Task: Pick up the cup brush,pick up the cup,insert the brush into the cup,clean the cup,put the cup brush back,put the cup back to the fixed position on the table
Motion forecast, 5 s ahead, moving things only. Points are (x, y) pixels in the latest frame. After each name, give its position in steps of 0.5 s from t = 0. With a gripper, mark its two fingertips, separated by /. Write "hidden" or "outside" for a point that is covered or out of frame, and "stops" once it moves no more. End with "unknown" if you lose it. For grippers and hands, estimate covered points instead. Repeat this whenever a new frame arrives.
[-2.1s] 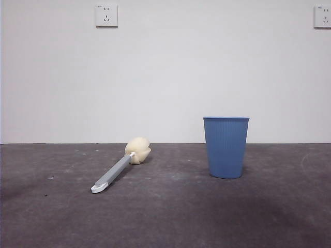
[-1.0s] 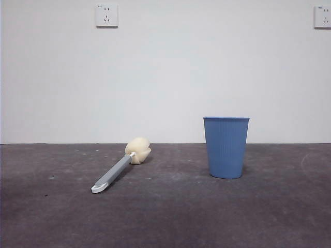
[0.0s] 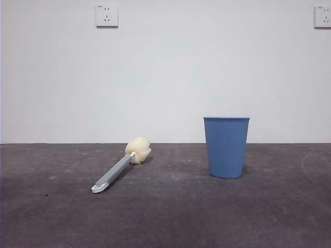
sponge cup brush with grey handle: (123, 163) (123, 163) (123, 163) (123, 163) (123, 163) (124, 149) (105, 66) (84, 30) (81, 34) (83, 33) (84, 34)
left gripper: outside (30, 75)/(72, 46) (76, 135)/(119, 124) (80, 171)/(125, 171) (89, 182)/(116, 183) (87, 163)/(103, 167) (59, 75)/(71, 79) (31, 38)/(42, 40) stops
right gripper: outside outside outside outside outside outside (243, 51)/(287, 86) (228, 122)/(276, 137) (207, 145)/(250, 153) (202, 154)/(240, 159) (203, 150)/(236, 154)

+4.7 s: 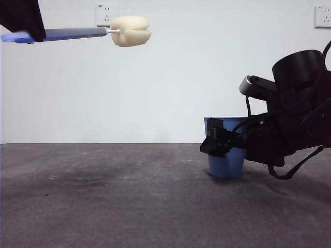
sponge cup brush with grey handle: (84, 33) (83, 35) (91, 69) (101, 88) (113, 101) (133, 109) (118, 105) (114, 98) (124, 96) (121, 100) (108, 98)
blue ribbed plastic cup: (226, 147) (229, 145) (257, 146) (260, 122) (244, 106) (220, 104) (227, 105) (227, 103) (214, 100) (224, 99) (251, 89)
left gripper: (31, 38)/(42, 41) (28, 40)/(39, 43) (8, 68)/(14, 72) (0, 81)/(2, 86) (7, 97)/(9, 102) (46, 113)/(52, 119) (20, 103)/(23, 109) (13, 92)/(16, 98) (35, 95)/(41, 100) (27, 99)/(33, 104) (4, 95)/(8, 100)
right gripper: (201, 149)/(237, 155) (206, 151)/(236, 154) (247, 170)/(262, 162) (264, 152)/(266, 140) (254, 137)/(252, 126) (238, 136)/(233, 125) (243, 136)/(238, 125) (242, 136)/(238, 124) (231, 134)/(227, 122) (239, 133)/(235, 121) (261, 121)/(258, 110)

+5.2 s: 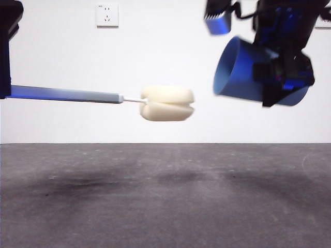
sponge cup brush with grey handle: (99, 97) (102, 76) (114, 136) (121, 163) stops
blue ribbed plastic cup: (259, 74) (272, 15) (283, 0) (281, 0) (269, 14) (235, 73) (227, 130) (225, 143) (228, 146) stops
left gripper: (0, 94)/(5, 98) (53, 85)/(65, 88) (82, 148)/(96, 153) (92, 182)/(109, 184) (86, 162)/(117, 158) (65, 70)/(98, 60) (41, 19)/(73, 6) (38, 14)/(70, 0) (38, 14)/(70, 0) (38, 15)/(70, 0) (41, 14)/(73, 0)
right gripper: (266, 106)/(264, 96) (257, 39)/(269, 31) (264, 0)/(290, 0) (261, 0)/(287, 0) (246, 17)/(274, 17) (213, 85)/(243, 86) (207, 142)/(238, 142) (204, 152)/(235, 153) (205, 169)/(243, 168) (228, 155)/(273, 160) (281, 89)/(319, 111)

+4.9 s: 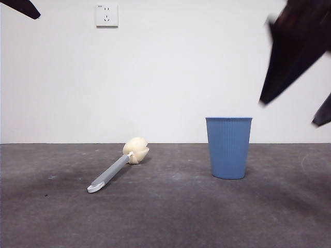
left gripper: (38, 18)/(71, 0) (47, 5)/(79, 0) (47, 6)/(79, 0) outside outside outside outside outside outside outside outside
right gripper: (263, 102)/(314, 124) (327, 55)/(330, 80) (327, 55)/(330, 80) (327, 55)/(330, 80) (327, 55)/(330, 80) (327, 55)/(330, 80) (327, 55)/(330, 80) (327, 53)/(330, 78) (328, 37)/(330, 62) (328, 5)/(330, 29) outside

